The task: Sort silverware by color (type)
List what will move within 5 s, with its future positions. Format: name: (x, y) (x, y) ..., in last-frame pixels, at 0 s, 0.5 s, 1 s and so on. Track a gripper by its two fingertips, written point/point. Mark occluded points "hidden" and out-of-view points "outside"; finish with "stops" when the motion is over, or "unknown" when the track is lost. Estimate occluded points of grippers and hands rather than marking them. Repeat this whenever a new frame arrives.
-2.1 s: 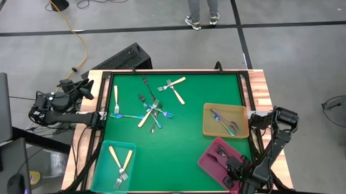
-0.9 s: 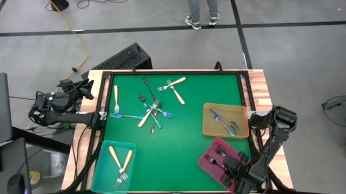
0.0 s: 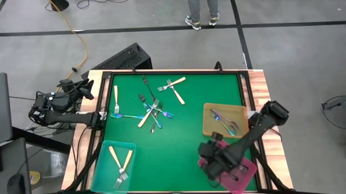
wooden-handled fork: (176, 92) (176, 92) (176, 92) (176, 92) (176, 92) (176, 92) (176, 92) (176, 92) (174, 93) (171, 95) (165, 102)
wooden-handled fork: (172, 84) (172, 84) (172, 84) (172, 84) (172, 84) (172, 84) (172, 84) (172, 84) (172, 86) (170, 88) (165, 93)
robot's right gripper: (202, 149)/(204, 144) (177, 138)/(178, 134) (162, 125)/(163, 120) (156, 125)/(157, 121) (155, 110)/(157, 106) (176, 100)/(178, 97) (177, 99)/(181, 95) (177, 99)/(181, 95) (179, 99)/(181, 97) (178, 102)/(179, 100) (171, 107)/(173, 105)

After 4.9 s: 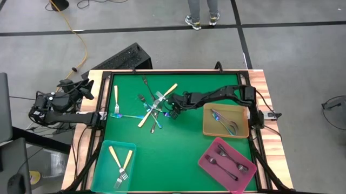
wooden-handled fork: (168, 101) (157, 104) (147, 114) (136, 128) (130, 138) (127, 146) (115, 158) (115, 156) (115, 159) (117, 159) (119, 159)
robot's right gripper: (173, 106)/(175, 104) (164, 109)/(165, 107) (153, 116)/(154, 114) (142, 132)/(141, 129) (138, 138)/(137, 134) (130, 147)/(128, 144) (121, 159)/(119, 156) (121, 155)/(120, 152) (123, 157)/(121, 154) (125, 156)/(124, 153) (126, 155)/(124, 152)

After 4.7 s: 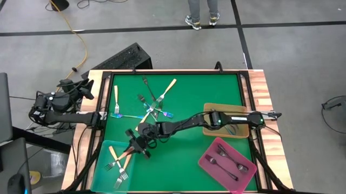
robot's right gripper: (126, 155)/(124, 153) (127, 155)/(124, 152) (127, 155)/(124, 152) (126, 154)/(124, 151) (126, 154)/(123, 149) (119, 143)/(116, 137) (128, 122)/(126, 116) (136, 115)/(135, 109) (148, 112)/(150, 107) (151, 110)/(152, 106) (154, 113)/(156, 109)

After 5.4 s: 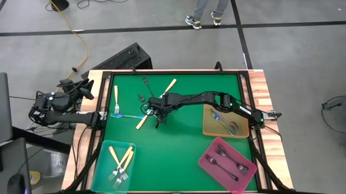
iridescent blue fork: (161, 109) (161, 109) (161, 109) (162, 108) (161, 107) (161, 107) (161, 107) (160, 105) (161, 98) (164, 93) (172, 87)
robot's right gripper: (163, 111)/(165, 107) (161, 110)/(162, 105) (159, 108)/(159, 103) (158, 110)/(158, 105) (158, 110)/(158, 105) (159, 109)/(159, 106) (160, 109)/(160, 109) (156, 108)/(157, 107) (161, 99)/(161, 98) (164, 90)/(164, 89) (171, 88)/(171, 88)

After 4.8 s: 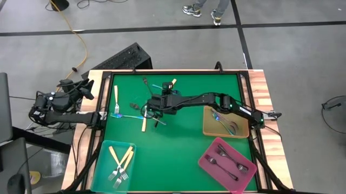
iridescent blue fork: (167, 90) (181, 84) (201, 88) (217, 97) (225, 108) (227, 112) (226, 116) (225, 119) stops
robot's right gripper: (167, 88)/(167, 88) (180, 83)/(180, 83) (199, 79)/(200, 79) (217, 96)/(217, 96) (225, 109)/(225, 108) (224, 115)/(225, 114) (222, 119)/(222, 119) stops

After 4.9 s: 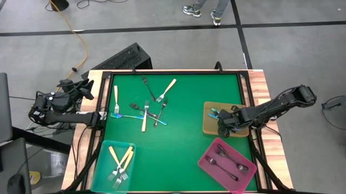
black fork: (161, 112) (161, 112) (161, 112) (161, 112) (161, 112) (160, 112) (160, 113) (163, 112) (169, 111) (172, 111) (172, 111)
robot's right gripper: (222, 121)/(224, 119) (220, 121)/(221, 118) (210, 117)/(211, 114) (191, 110)/(192, 106) (171, 105)/(173, 102) (163, 105)/(165, 103) (159, 111)/(161, 109) (161, 112)/(163, 110) (170, 112)/(173, 109) (170, 107)/(173, 105) (171, 108)/(174, 106)

